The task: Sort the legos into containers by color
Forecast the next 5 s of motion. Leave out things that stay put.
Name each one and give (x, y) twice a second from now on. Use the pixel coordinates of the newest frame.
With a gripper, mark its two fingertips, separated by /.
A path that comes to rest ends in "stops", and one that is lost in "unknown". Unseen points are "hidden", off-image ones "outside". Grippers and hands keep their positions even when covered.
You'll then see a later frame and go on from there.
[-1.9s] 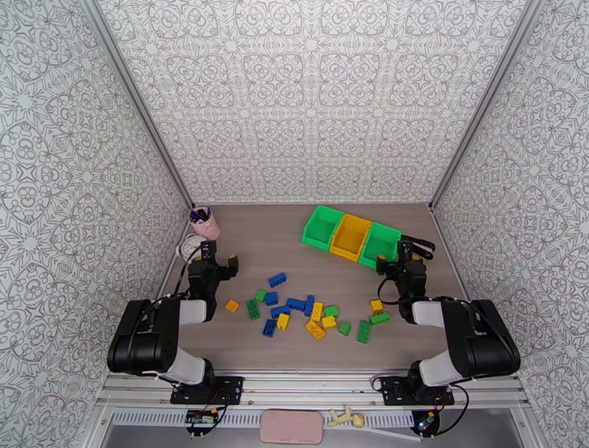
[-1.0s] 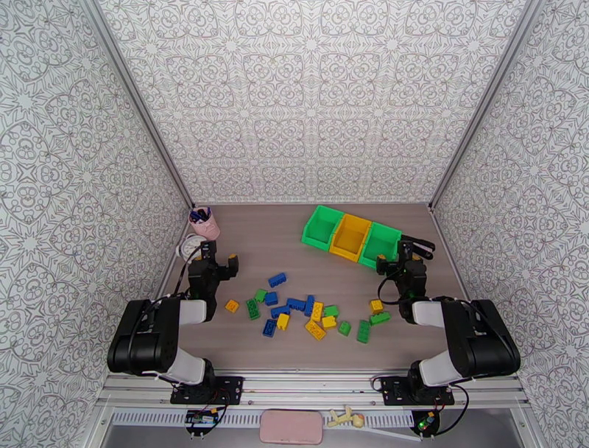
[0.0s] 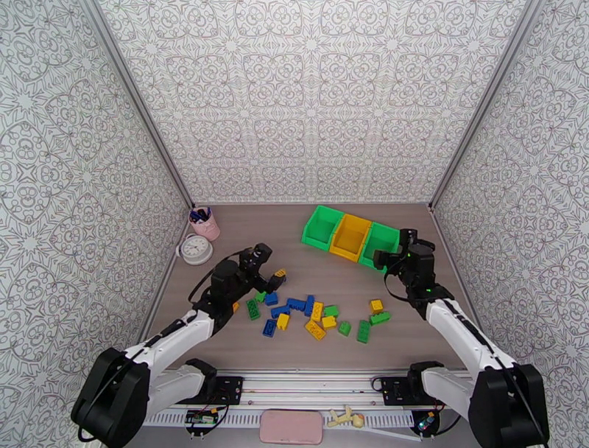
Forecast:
left gripper: (258, 250)/(283, 272) (300, 277)/(311, 308) (303, 282)/(313, 312) (306, 286)/(314, 316) (309, 283)/(318, 314) (308, 279)/(320, 311) (305, 277)/(320, 311) (299, 273)/(317, 307) (290, 268)/(313, 299) (282, 264)/(308, 290) (237, 271)/(268, 281)
right gripper: (378, 254)/(413, 254) (357, 286)/(386, 286) (361, 295)/(384, 295) (365, 304)/(383, 304) (368, 300)/(381, 300) (369, 281)/(381, 281) (370, 257)/(382, 257) (368, 249)/(383, 248) (364, 250)/(386, 249) (361, 251)/(388, 249) (332, 261)/(353, 241)

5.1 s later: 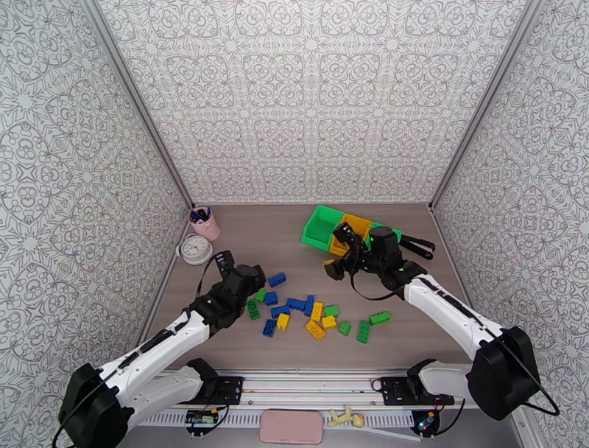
left gripper: (228, 272)/(260, 279) (226, 290)/(251, 291) (224, 309)/(242, 302) (226, 306)/(238, 300) (255, 276)/(266, 275) (294, 249)/(305, 251) (332, 238)/(343, 241) (363, 231)/(374, 233) (367, 232)/(378, 238) (367, 228)/(380, 242) (350, 220)/(370, 240)
right gripper: (326, 264)/(346, 240) (321, 268)/(339, 242) (316, 272)/(331, 243) (316, 271)/(332, 243) (328, 269)/(347, 242) (343, 268)/(367, 243) (355, 268)/(384, 246) (365, 269)/(399, 249) (368, 268)/(404, 250) (371, 268)/(411, 253) (378, 279)/(415, 272)

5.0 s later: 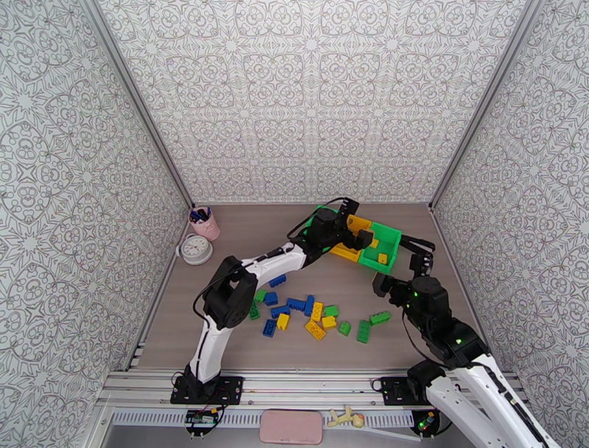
long green lego brick: (379, 318) (379, 318) (379, 318) hidden hidden hidden hidden (350, 240) stops
left gripper: (350, 220)/(370, 240) (328, 240)/(344, 265) (329, 257)/(342, 287) (324, 259)/(337, 289) (318, 261)/(331, 290) (312, 264)/(326, 292) (304, 262)/(321, 291) (293, 258)/(315, 284) (268, 259)/(297, 266) (270, 263)/(293, 266) (269, 273)/(288, 277)
right gripper: (378, 279)/(415, 272) (375, 303)/(401, 303) (376, 312)/(387, 324) (373, 292)/(384, 301) (370, 272)/(381, 279) (366, 253)/(377, 256) (349, 236)/(360, 237) (345, 231)/(363, 233) (341, 233)/(366, 228) (342, 244)/(364, 228) (343, 248)/(365, 232)

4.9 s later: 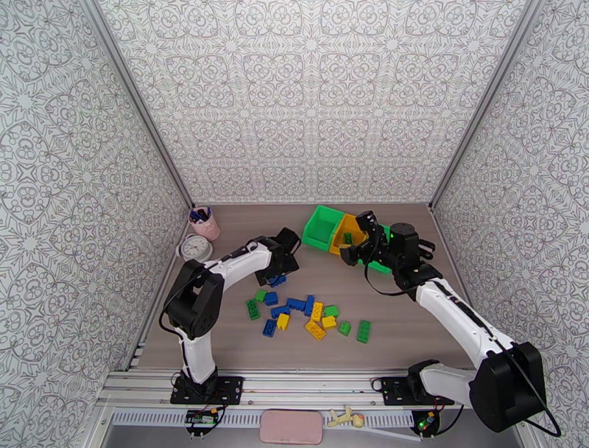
long blue lego brick: (277, 279) (280, 275) (283, 271) hidden hidden hidden (322, 225) stops
left gripper: (268, 274)/(288, 277) (273, 270)/(288, 275) (278, 266)/(288, 273) (294, 243)/(302, 249) (310, 223)/(319, 226) (314, 214)/(327, 215) (310, 212)/(328, 212) (280, 215)/(302, 210) (251, 238)/(275, 234) (237, 249)/(261, 244) (237, 251)/(260, 247)
right gripper: (342, 248)/(364, 231) (343, 250)/(366, 233) (344, 253)/(367, 235) (345, 250)/(369, 234) (346, 251)/(372, 234) (345, 256)/(369, 236) (342, 261)/(362, 238) (328, 281)/(336, 253) (327, 304)/(320, 279) (310, 313)/(306, 292) (308, 313)/(309, 295)

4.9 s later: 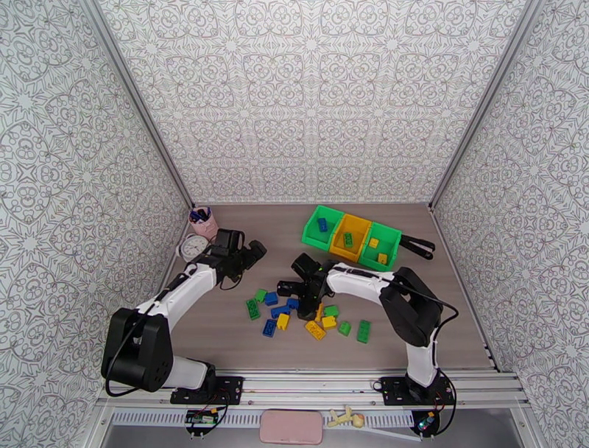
left gripper: (237, 251)/(260, 247) (237, 251)/(260, 246) (240, 252)/(269, 252) (250, 258)/(281, 264) (255, 261)/(286, 268) (244, 263)/(275, 265) (241, 286)/(267, 284) (243, 304)/(264, 301) (246, 309)/(262, 306) (250, 303)/(263, 300) (258, 289)/(270, 288)
right gripper: (308, 313)/(309, 295) (308, 312)/(310, 297) (313, 275)/(318, 260) (317, 246)/(325, 233) (318, 237)/(328, 227) (317, 234)/(332, 221) (315, 240)/(330, 221) (315, 246)/(329, 224) (318, 244)/(334, 224) (337, 237)/(358, 227) (355, 237)/(374, 238)

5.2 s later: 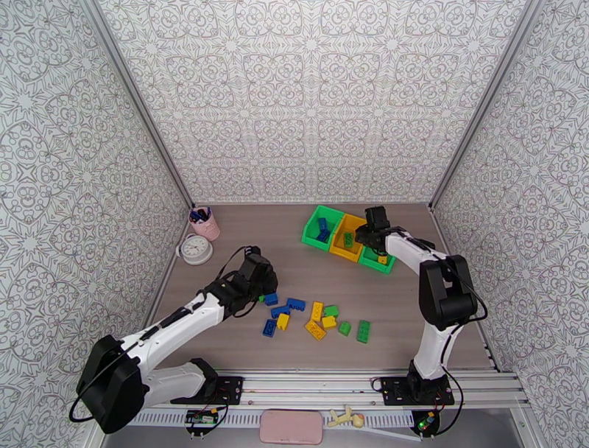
small yellow lego brick: (382, 259) (383, 258) (370, 259) (365, 259) hidden hidden (365, 259) hidden (365, 259) stops
long green lego brick: (348, 240) (347, 241) (333, 243) (329, 244) (329, 244) (329, 244) (325, 246) stops
long blue lego brick: (322, 225) (320, 227) (306, 230) (301, 230) hidden hidden hidden (301, 230) stops
long blue lego brick: (323, 236) (321, 238) (307, 242) (304, 242) hidden hidden hidden (304, 242) stops
green plastic bin: (323, 228) (320, 230) (306, 233) stops
yellow plastic bin: (351, 238) (350, 239) (335, 241) stops
green plastic bin: (380, 247) (380, 246) (366, 248) stops
left gripper: (261, 283)/(273, 283) (261, 283)/(273, 283) (260, 285)/(272, 285) (266, 274)/(278, 274) (306, 236)/(317, 238) (328, 231)/(339, 232) (314, 227)/(336, 230) (271, 230)/(300, 231) (252, 233)/(283, 235) stops
right gripper: (360, 240)/(375, 242) (363, 242)/(370, 243) (348, 243)/(355, 244) (341, 242)/(360, 244) (352, 247)/(379, 245) (354, 253)/(382, 242) (351, 263)/(373, 242) (339, 282)/(344, 253) (340, 328)/(322, 301) (340, 337)/(323, 314) (340, 330)/(326, 316)

